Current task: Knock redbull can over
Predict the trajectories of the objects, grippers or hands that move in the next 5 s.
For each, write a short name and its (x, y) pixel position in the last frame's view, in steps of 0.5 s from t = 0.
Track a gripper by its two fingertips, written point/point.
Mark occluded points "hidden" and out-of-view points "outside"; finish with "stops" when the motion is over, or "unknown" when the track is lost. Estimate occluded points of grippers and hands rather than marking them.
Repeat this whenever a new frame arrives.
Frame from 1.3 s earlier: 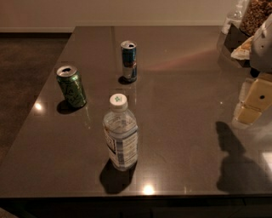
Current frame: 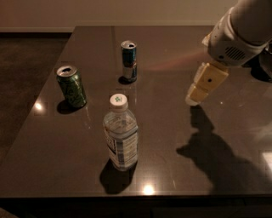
blue and silver Red Bull can: (129, 62) (129, 62) (129, 62) (129, 62) (129, 62) (129, 62) (129, 61) (131, 61) (135, 57) (142, 56) (153, 67)
robot gripper with tan fingers: (191, 102)/(204, 42) (163, 95)/(181, 41) (136, 88)/(159, 40) (122, 84)/(145, 38) (113, 77)/(136, 36) (110, 70)/(132, 34) (112, 66)/(132, 35) (119, 61)/(129, 43) (124, 56)/(129, 42) (131, 55)/(133, 41) (142, 68)/(143, 52)

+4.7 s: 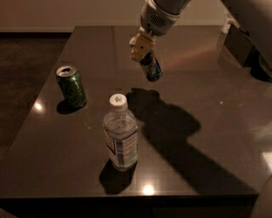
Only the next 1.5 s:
blue and silver Red Bull can: (146, 59) (157, 72) (161, 80) (162, 86)
robot gripper with tan fingers: (135, 58)/(136, 43) (145, 72)/(146, 57) (149, 83)/(151, 66) (151, 91)/(152, 74)

